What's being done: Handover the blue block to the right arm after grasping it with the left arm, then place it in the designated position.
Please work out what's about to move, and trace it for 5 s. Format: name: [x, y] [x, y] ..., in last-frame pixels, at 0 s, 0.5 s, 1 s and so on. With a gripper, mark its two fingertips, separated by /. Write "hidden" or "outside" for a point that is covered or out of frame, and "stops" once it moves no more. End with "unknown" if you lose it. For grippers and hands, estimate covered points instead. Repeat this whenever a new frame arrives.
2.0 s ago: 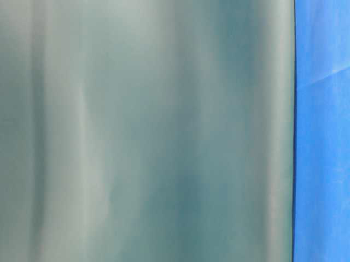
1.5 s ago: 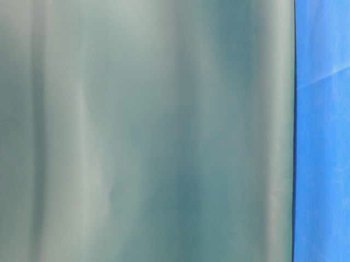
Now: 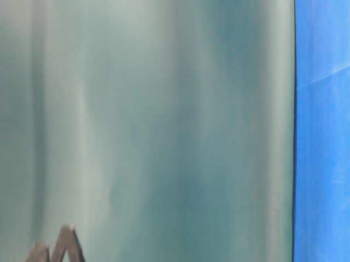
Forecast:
left gripper: [41, 245]/[68, 226] [83, 165]/[103, 160] [121, 153]/[135, 151] [159, 165]/[165, 156] [181, 171]/[181, 158] [182, 171]/[182, 159] [183, 171]/[183, 159] [242, 176]/[232, 165] outside outside outside

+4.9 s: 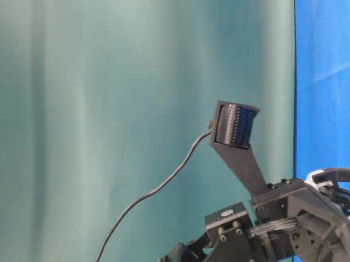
blue block: hidden hidden hidden [302, 198] [245, 199] [150, 200] [147, 200] [145, 200] [145, 194] [123, 191] [89, 201]
left gripper: outside outside outside [332, 197]/[312, 192] [271, 198]/[257, 192] [170, 199]/[166, 192] [166, 200]/[162, 193] [165, 200]/[160, 193] [163, 192]/[158, 185] [136, 185]/[137, 176] [95, 192]/[105, 181]

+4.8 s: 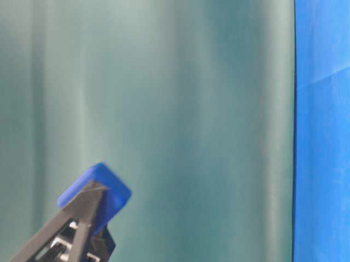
blue block: [95, 198] [81, 205] [67, 213] [52, 220] stops
left gripper: [102, 189]/[111, 178] [85, 195]/[98, 185] [67, 202]/[85, 192] [50, 208]/[72, 199] [50, 208]/[72, 199] [50, 208]/[72, 199] [51, 208]/[73, 199] [51, 207]/[73, 199] stops
right gripper: outside outside outside outside outside outside outside outside outside [38, 7]/[101, 0] [32, 100]/[96, 85]

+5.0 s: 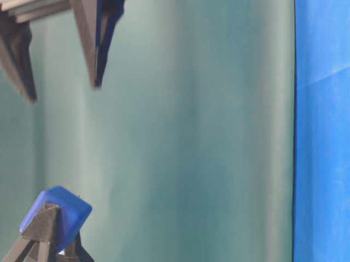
blue block: [55, 219] [54, 220] [52, 220] [53, 221] [54, 221] [55, 220] [56, 194] [48, 132] [46, 105] [55, 93] [70, 82]
left gripper: [54, 207]/[75, 198] [53, 207]/[75, 198] [51, 208]/[73, 199] [51, 208]/[73, 199] [53, 208]/[74, 199] [49, 210]/[76, 197] stops
right gripper: [32, 101]/[96, 86] [25, 193]/[90, 184] [15, 235]/[86, 234] [19, 235]/[88, 234] [22, 235]/[89, 235] [24, 234]/[90, 233] [30, 213]/[92, 204] [28, 155]/[85, 143] [30, 129]/[77, 116] [40, 99]/[66, 105] [59, 85]/[72, 96]

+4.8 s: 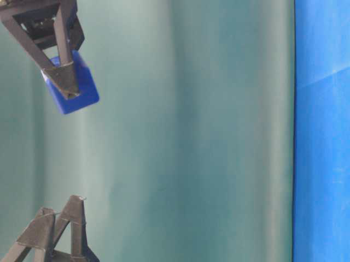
blue block: [71, 82] [70, 80] [70, 79] [71, 78] [85, 69] [106, 54] [125, 40] [178, 58] [274, 108] [340, 143] hidden
right gripper: [59, 86]/[73, 97] [59, 84]/[72, 94] [59, 82]/[71, 93] [61, 81]/[73, 91] [76, 74]/[91, 81] [96, 61]/[115, 64] [114, 50]/[135, 48] [169, 72]/[196, 65] outside outside outside

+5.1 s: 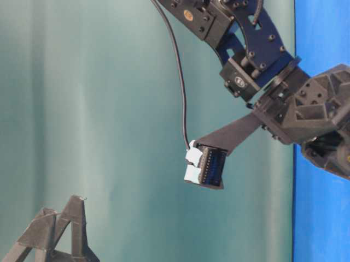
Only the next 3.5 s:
right gripper: outside outside outside outside [265, 139]/[276, 139] [171, 97]/[178, 95] [125, 69]/[121, 63] [106, 51]/[92, 43]

